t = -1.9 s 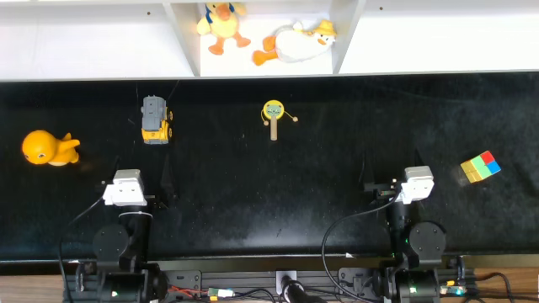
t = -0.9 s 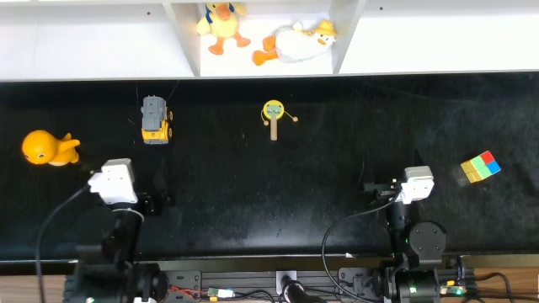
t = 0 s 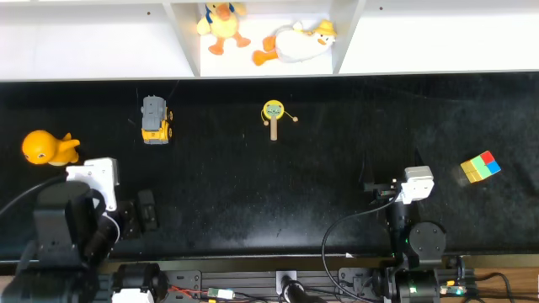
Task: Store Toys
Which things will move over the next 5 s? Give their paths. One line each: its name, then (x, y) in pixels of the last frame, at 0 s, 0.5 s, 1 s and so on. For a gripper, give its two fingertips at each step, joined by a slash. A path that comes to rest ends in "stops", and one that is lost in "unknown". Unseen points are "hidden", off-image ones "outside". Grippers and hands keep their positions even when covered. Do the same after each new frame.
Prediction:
orange dinosaur toy: (49, 149) (49, 149) (49, 149) (49, 149) (49, 149) (49, 149) (49, 149) (49, 149) (49, 149) (47, 148) (36, 135)
robot's left gripper: (103, 195)/(153, 189) (81, 183)/(129, 167) (43, 199)/(89, 176) (3, 197)/(54, 178) outside/(46, 168) (6, 162)/(55, 158) (9, 159)/(56, 155) (10, 158)/(56, 154) (17, 154)/(62, 151) (33, 154)/(43, 154) (30, 145)/(32, 145)

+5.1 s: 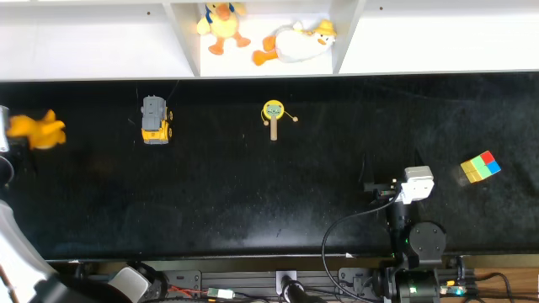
orange dinosaur toy: (34, 131) (38, 93) (39, 77) (39, 64) (37, 60) (44, 55) (46, 50) (47, 45) (47, 44) stops
robot's left gripper: (22, 139)/(24, 139) (25, 101)/(27, 100) (18, 73)/(19, 72) (28, 70)/(30, 69) (26, 63)/(28, 63) (34, 60)/(35, 59) (42, 53)/(43, 53) (41, 49)/(42, 48) (38, 47)/(42, 46) stops

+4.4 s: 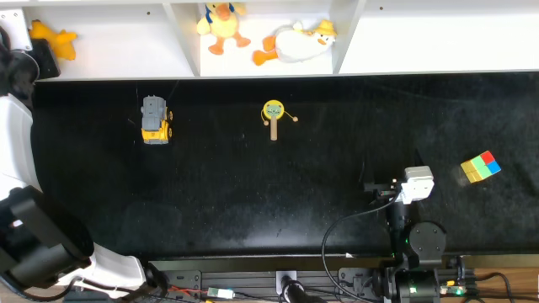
robot's left gripper: (39, 46)/(43, 46) (38, 45)/(43, 44) (37, 43)/(42, 42) (37, 43)/(42, 42) (39, 40)/(43, 39) (25, 42)/(59, 37) (20, 44)/(67, 38) (26, 56)/(72, 49) (25, 88)/(75, 79) (98, 139)/(143, 137) (129, 136)/(168, 135)

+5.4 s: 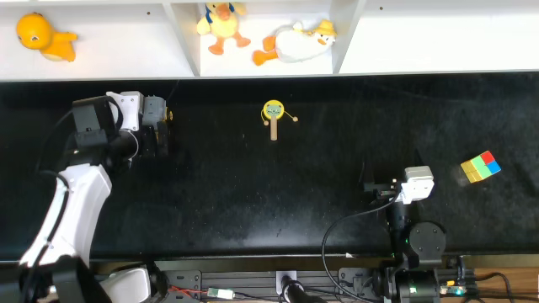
yellow and grey toy truck: (156, 120) (156, 120) (154, 120) (152, 122) (143, 116) (136, 95) (136, 62) (139, 45) (141, 41) stops
robot's left gripper: (133, 132)/(171, 130) (137, 126)/(173, 126) (143, 124)/(160, 124) (141, 126)/(158, 126) (126, 122)/(145, 121) (121, 101)/(141, 101) (121, 61)/(140, 61) (128, 44)/(146, 45) (120, 56)/(159, 55) (102, 106)/(148, 106) (114, 128)/(165, 133)

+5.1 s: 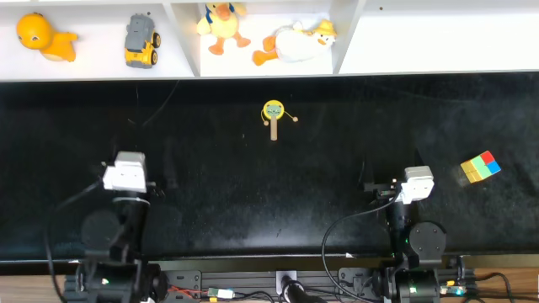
robot's left gripper: (121, 137)/(170, 142) (123, 154)/(170, 157) (119, 155)/(165, 156) stops
robot's right gripper: (368, 153)/(416, 149) (368, 153)/(416, 149) (368, 153)/(416, 149) (368, 153)/(416, 149) (369, 149)/(417, 147) (340, 133)/(387, 138) (276, 128)/(322, 127) (250, 151)/(292, 147) (260, 158)/(300, 157) (265, 166)/(305, 163) (265, 151)/(304, 146)

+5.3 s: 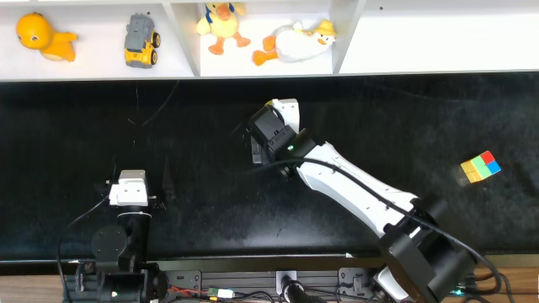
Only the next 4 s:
yellow rattle drum with wooden handle: (275, 117) hidden hidden hidden hidden hidden hidden hidden (389, 80)
robot's right gripper: (266, 145)/(306, 140) (261, 139)/(300, 133) (261, 136)/(298, 130) (262, 134)/(295, 129) (267, 135)/(285, 133) (275, 135)/(278, 135) (308, 147)/(312, 146) (374, 147)/(378, 147) (391, 110)/(395, 110)

